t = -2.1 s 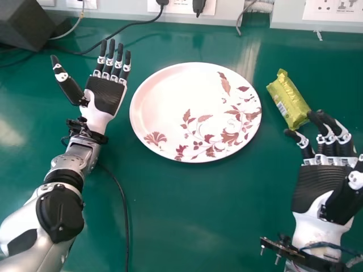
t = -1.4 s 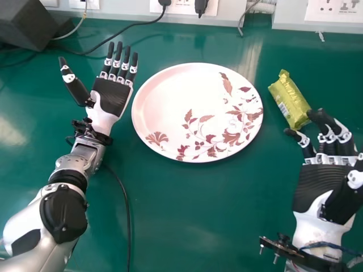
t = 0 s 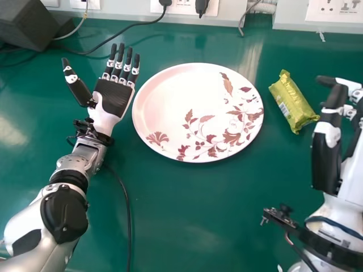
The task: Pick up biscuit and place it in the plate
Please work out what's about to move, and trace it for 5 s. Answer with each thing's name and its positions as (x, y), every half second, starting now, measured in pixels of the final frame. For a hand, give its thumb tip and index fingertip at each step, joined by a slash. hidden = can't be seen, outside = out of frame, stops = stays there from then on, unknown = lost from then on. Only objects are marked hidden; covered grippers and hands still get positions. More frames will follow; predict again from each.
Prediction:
left robot hand: (64, 58)/(114, 44) (66, 59)/(115, 45) (67, 60)/(116, 46) (68, 59)/(118, 45) (69, 59)/(119, 44) (70, 58)/(119, 43) stops
right robot hand: (341, 86)/(318, 79) (350, 53)/(339, 51) (332, 39)/(347, 36) (314, 42)/(353, 29) (299, 54)/(345, 33) (290, 68)/(334, 50) (285, 73)/(326, 58) (281, 74)/(320, 60) (273, 86)/(311, 71) (277, 93)/(313, 81) (284, 95)/(319, 83)

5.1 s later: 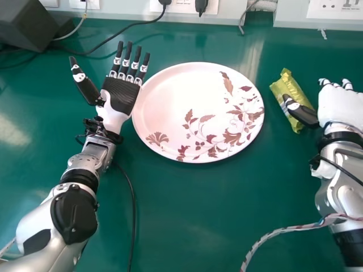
yellow-green biscuit packet: (292, 101) (288, 100) (283, 97) (283, 96) (285, 95) (288, 95) (291, 94) (294, 93) (299, 84) (291, 76) (282, 67)
left robot hand: (72, 57)/(121, 42) (72, 57)/(121, 42) (73, 57)/(122, 42) (74, 61)/(122, 43) (74, 66)/(121, 45) (77, 69)/(122, 49) (79, 72)/(124, 53) stops
right robot hand: (285, 96)/(320, 84) (272, 101)/(305, 87) (265, 104)/(294, 89) (267, 101)/(292, 88) (274, 99)/(293, 87) (277, 99)/(297, 86) (280, 98)/(300, 86) (283, 96)/(304, 85) (286, 88)/(310, 78) (278, 81)/(303, 69) (270, 73)/(295, 60)

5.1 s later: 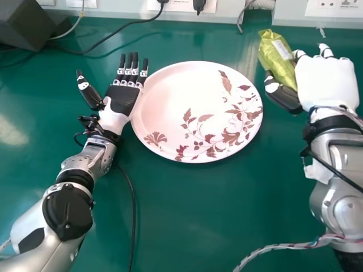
yellow-green biscuit packet: (281, 66) (265, 64) (250, 62) (237, 60) (218, 67) (214, 80) (209, 91) (208, 92) (206, 93) stops
left robot hand: (78, 71)/(123, 54) (79, 71)/(124, 55) (79, 70)/(124, 55) (80, 69)/(126, 54) (82, 67)/(128, 53) (83, 67)/(128, 53) (84, 66)/(129, 52) (85, 67)/(130, 52) (86, 67)/(130, 51) (85, 65)/(130, 49) (84, 63)/(130, 47)
right robot hand: (268, 72)/(293, 58) (253, 71)/(277, 55) (239, 70)/(262, 54) (226, 69)/(248, 51) (210, 75)/(229, 58) (206, 87)/(224, 72) (202, 97)/(219, 83) (200, 97)/(217, 84) (197, 98)/(214, 84) stops

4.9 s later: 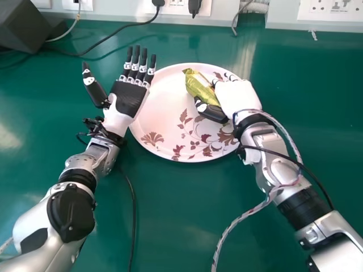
yellow-green biscuit packet: (205, 94) (203, 94) (195, 94) (189, 94) (183, 96) (186, 98) stops
pink floral plate: (192, 112) (190, 112) (186, 111) (182, 110) (178, 110) stops
left robot hand: (85, 63)/(130, 47) (82, 62)/(128, 45) (78, 57)/(126, 38) (77, 55)/(126, 35) (74, 53)/(124, 32) (70, 53)/(122, 31) (72, 53)/(124, 32) (73, 52)/(125, 32) (74, 52)/(127, 33) (79, 53)/(131, 36) (81, 54)/(133, 37)
right robot hand: (196, 98)/(213, 84) (193, 97)/(211, 84) (185, 98)/(206, 85) (178, 98)/(200, 85) (176, 98)/(197, 87) (191, 91)/(215, 80) (200, 81)/(227, 69) (203, 71)/(233, 56) (207, 60)/(238, 46) (209, 53)/(237, 44) (213, 43)/(236, 38)

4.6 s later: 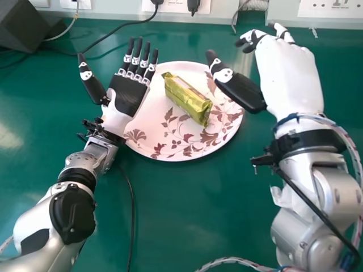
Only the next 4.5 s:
left robot hand: (81, 54)/(132, 37) (81, 54)/(133, 37) (78, 54)/(130, 39) (74, 54)/(127, 39) (68, 55)/(121, 39) (61, 55)/(114, 37) (54, 55)/(110, 37) (51, 55)/(108, 37) (61, 55)/(118, 40) (67, 55)/(124, 41)
right robot hand: (209, 52)/(237, 44) (214, 41)/(235, 36) (242, 29)/(251, 24) (278, 30)/(270, 19) (323, 47)/(294, 26) (361, 66)/(309, 34) (362, 108)/(317, 59) (362, 144)/(326, 81) (362, 157)/(344, 94) (362, 164)/(354, 101)

